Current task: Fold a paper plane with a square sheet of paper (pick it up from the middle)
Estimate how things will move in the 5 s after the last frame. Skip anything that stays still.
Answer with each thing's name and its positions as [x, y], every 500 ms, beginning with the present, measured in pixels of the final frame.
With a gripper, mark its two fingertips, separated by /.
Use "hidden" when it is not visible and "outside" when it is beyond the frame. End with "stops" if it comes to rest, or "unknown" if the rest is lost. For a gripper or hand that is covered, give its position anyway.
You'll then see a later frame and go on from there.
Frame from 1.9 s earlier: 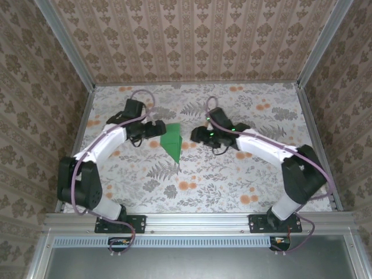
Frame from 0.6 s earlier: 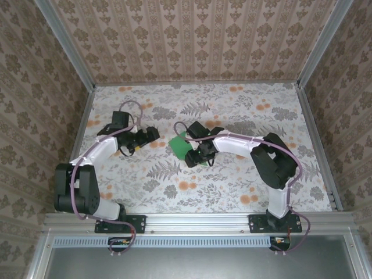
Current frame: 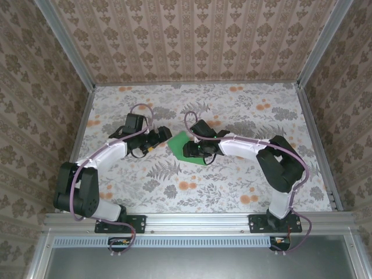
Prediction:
robot's left gripper: [155, 146]/[170, 136] [164, 151]/[176, 142] [174, 156]/[181, 149] [177, 154]/[183, 149] [182, 150]/[186, 145] stops
robot's right gripper: [186, 153]/[194, 153] [189, 152]/[197, 153] [190, 149]/[197, 152] [191, 148]/[197, 152] [191, 148]/[197, 152] [191, 148]/[196, 152] [192, 146]/[201, 148] [189, 159]/[197, 152] [187, 160]/[193, 153] [188, 154]/[192, 149] [190, 151]/[191, 150]

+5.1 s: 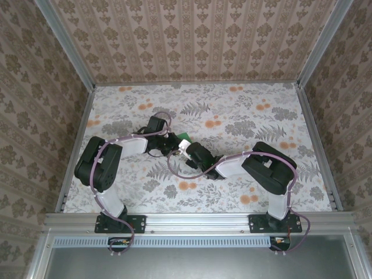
green folded paper plane: [185, 146] [182, 149] [183, 149] [185, 150] [185, 151] [185, 152] [185, 152] [183, 153] [182, 154] stops
robot's left gripper: [183, 149]/[184, 147] [162, 143]/[168, 133] [159, 151]/[166, 142] [166, 148]/[177, 139] [175, 150]/[181, 145] [177, 149]/[182, 145] [177, 151]/[181, 147] stops
robot's right gripper: [191, 151]/[191, 150] [189, 154]/[190, 154] [191, 153]/[191, 153] [187, 155]/[187, 155] [187, 157]/[188, 157] [185, 159]/[189, 157] [185, 157]/[189, 155] [185, 156]/[185, 156] [184, 159]/[184, 159] [181, 156]/[181, 156] [180, 158]/[181, 158]

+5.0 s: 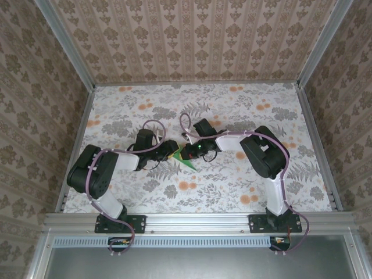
green folded paper plane: [181, 155] [181, 155] [181, 156] [180, 156] [177, 155] [175, 154] stops
robot's left gripper: [175, 151]/[179, 147] [175, 153]/[179, 149] [175, 153]/[178, 149] [175, 153]/[178, 149] [173, 151]/[176, 147] [171, 153]/[174, 150] [175, 157]/[179, 154] [176, 158]/[179, 154] [175, 158]/[177, 156] stops
robot's right gripper: [180, 158]/[181, 158] [179, 159]/[182, 158] [184, 162]/[187, 160] [183, 163]/[186, 162] [184, 163]/[184, 162] [181, 162]/[181, 162] [180, 162]/[180, 162] [180, 163]/[181, 163] [181, 163]/[181, 163] [180, 162]/[182, 162] [184, 166]/[185, 166]

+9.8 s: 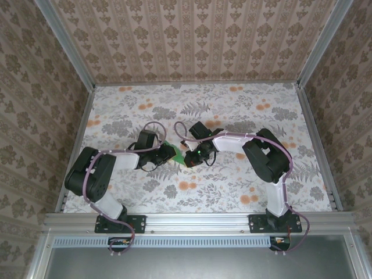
robot's left gripper: [173, 156]/[176, 154] [179, 155]/[180, 155] [178, 158]/[179, 158] [172, 156]/[172, 155] [160, 152]/[161, 151] [155, 145]/[157, 144] [165, 152]/[167, 151] [171, 152]/[172, 151] [172, 152]/[173, 151] stops
robot's right gripper: [187, 166]/[187, 166] [186, 166]/[187, 166] [186, 166]/[187, 166] [186, 165]/[186, 165] [186, 165]/[186, 164] [186, 165]/[186, 165] [179, 157]/[180, 157] [177, 158]/[177, 158] [178, 160]/[179, 160] stops

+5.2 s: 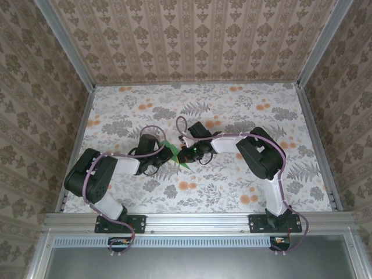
green folded paper plane: [169, 152] [170, 151] [170, 151] [169, 151] [169, 151] [171, 149] [173, 148] [173, 148] [173, 149] [181, 141] [187, 143]
robot's left gripper: [171, 154]/[171, 154] [155, 150]/[155, 150] [169, 145]/[170, 145] [168, 146]/[169, 145] [153, 144]/[153, 143] [144, 144]/[146, 142] [152, 147]/[165, 140] [169, 149]/[181, 144] [166, 153]/[170, 150] [173, 143]/[173, 143] [187, 139]/[187, 139]
robot's right gripper: [178, 162]/[179, 162] [179, 162]/[179, 162] [179, 162]/[179, 162] [179, 162]/[179, 162] [179, 162]/[179, 162] [179, 159]/[181, 160] [192, 135]/[203, 136] [205, 140]/[218, 142] [205, 140]/[218, 142] [206, 138]/[219, 141] [199, 140]/[210, 142]

